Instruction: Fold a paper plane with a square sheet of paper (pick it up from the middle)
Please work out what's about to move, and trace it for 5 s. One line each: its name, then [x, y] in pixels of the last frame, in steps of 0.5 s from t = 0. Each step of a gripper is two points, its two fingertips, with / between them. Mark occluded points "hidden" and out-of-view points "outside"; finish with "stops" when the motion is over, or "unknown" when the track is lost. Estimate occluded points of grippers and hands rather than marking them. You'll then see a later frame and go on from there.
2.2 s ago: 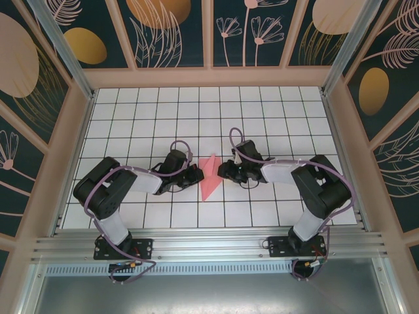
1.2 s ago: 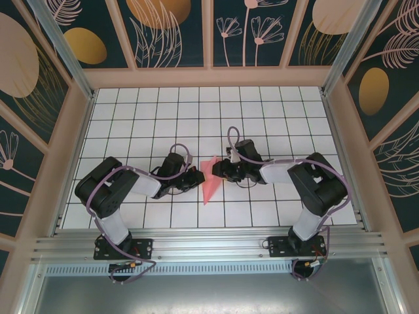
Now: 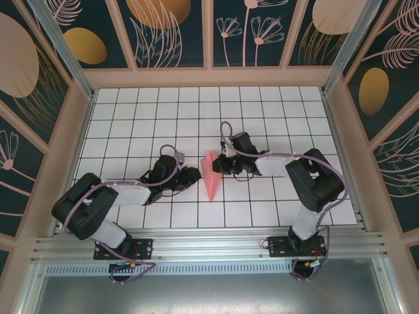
pink paper sheet: [211, 174] [247, 158] [226, 172] [214, 175] [211, 176] [211, 177] [212, 178] [213, 179] [215, 177] stops
robot's left gripper: [199, 177]/[202, 175] [179, 167]/[184, 164] [168, 169]/[174, 165] [167, 172]/[174, 168] [174, 175]/[180, 171] [180, 176]/[187, 173] [188, 178]/[195, 175] [196, 184]/[204, 179] [208, 184]/[210, 183] [210, 181]/[211, 181] [210, 180]/[212, 179]
robot's right gripper: [212, 169]/[212, 169] [246, 147]/[246, 146] [217, 172]/[219, 171] [201, 175]/[210, 172] [208, 171]/[213, 171] [210, 173]/[211, 173] [218, 178]/[218, 178] [220, 179]/[221, 180] [220, 179]/[222, 179] [223, 170]/[225, 171] [223, 181]/[224, 181]

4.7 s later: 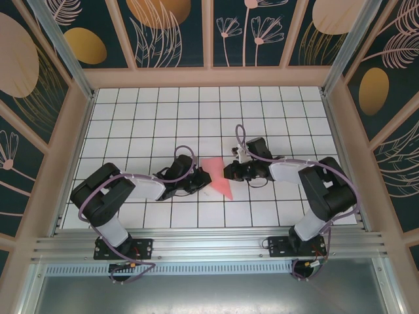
robot's left gripper: [210, 180]/[211, 180] [208, 181]/[213, 178] [212, 181]/[215, 179] [216, 179]/[216, 178] [214, 178]/[215, 178] [214, 177]/[214, 176] [214, 177]/[215, 177] [211, 178]/[216, 175] [199, 172]/[209, 166] [203, 170]/[210, 165] [210, 172]/[216, 168]
robot's right gripper: [222, 175]/[223, 176] [223, 181]/[224, 181] [223, 180]/[224, 181] [226, 175]/[230, 176] [221, 179]/[228, 177] [218, 188]/[224, 182] [220, 185]/[223, 182] stops

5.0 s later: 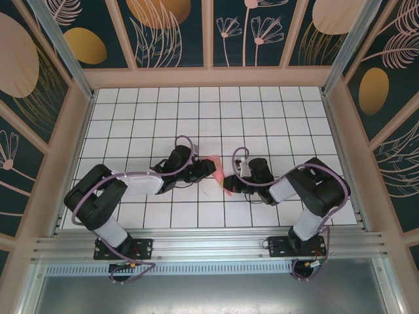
robot's left gripper: [210, 172]/[216, 168] [215, 173]/[221, 169] [215, 174]/[220, 170] [215, 173]/[221, 170] [215, 167]/[222, 164] [216, 171]/[224, 168] stops
robot's right gripper: [221, 183]/[221, 183] [221, 182]/[221, 182] [222, 181]/[225, 182] [224, 183]/[224, 183] [225, 183]/[225, 183] [225, 183]/[225, 183] [225, 183]/[225, 183] [226, 176]/[227, 177] [224, 182]/[224, 182] stops

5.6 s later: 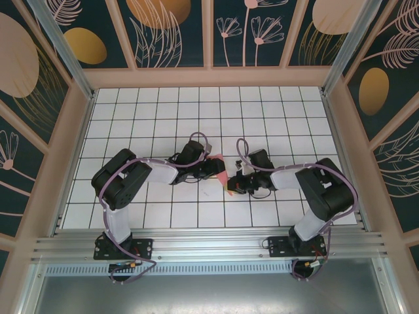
robot's left gripper: [218, 172]/[225, 169] [218, 172]/[225, 169] [218, 172]/[225, 169] [218, 172]/[225, 169] [218, 172]/[225, 169] [218, 171]/[225, 168] [216, 167]/[223, 164] [212, 159]/[219, 155] [209, 153]/[216, 150] [195, 146]/[203, 143] [200, 162]/[208, 158]
robot's right gripper: [226, 189]/[226, 189] [219, 185]/[219, 185] [224, 191]/[224, 191] [228, 192]/[228, 192] [223, 184]/[223, 184] [224, 186]/[224, 186] [224, 186]/[224, 186] [224, 186]/[224, 186] [224, 186]/[224, 186] [224, 184]/[224, 184] [230, 163]/[234, 164]

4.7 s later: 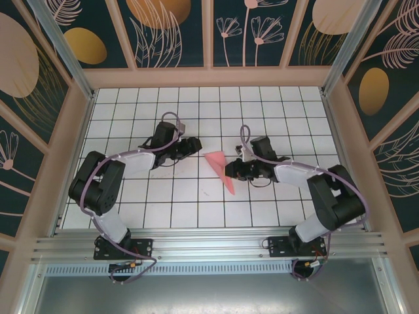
pink paper sheet: [221, 169] [221, 169] [221, 169] [220, 169] [219, 169] [219, 169] [218, 170] [218, 172] [221, 167] [225, 159] [224, 160]
robot's left gripper: [194, 150]/[201, 146] [202, 163]/[210, 159] [205, 167]/[213, 162] [205, 169]/[214, 164] [208, 170]/[212, 168] [210, 169]/[210, 169] [210, 170]/[210, 169] [210, 170]/[210, 170] [205, 173]/[210, 170] [199, 168]/[206, 165] [199, 169]/[205, 166]
robot's right gripper: [224, 174]/[226, 175] [230, 167]/[234, 168] [230, 169]/[235, 171] [232, 168]/[236, 170] [228, 173]/[232, 174] [226, 173]/[231, 174] [220, 173]/[225, 173] [217, 177]/[222, 177] [224, 174]/[224, 174] [226, 163]/[227, 163] [223, 164]/[227, 164]

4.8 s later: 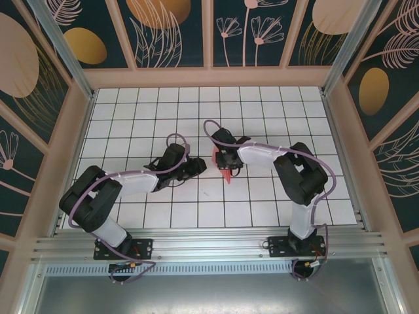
robot's left gripper: [198, 169]/[205, 166] [199, 169]/[205, 166] [199, 169]/[205, 166] [198, 169]/[205, 165] [201, 167]/[207, 163] [208, 162]/[213, 160] [205, 163]/[211, 160] [169, 150]/[184, 145] [129, 150]/[153, 142] [111, 156]/[135, 147] [109, 154]/[133, 147]
robot's right gripper: [224, 164]/[228, 164] [223, 164]/[225, 164] [224, 164]/[224, 164] [226, 160]/[232, 160] [232, 144]/[239, 145] [240, 155]/[241, 155] [238, 154]/[241, 154] [273, 133]/[294, 139] [287, 148]/[310, 156] [286, 141]/[308, 146] [283, 142]/[305, 145]

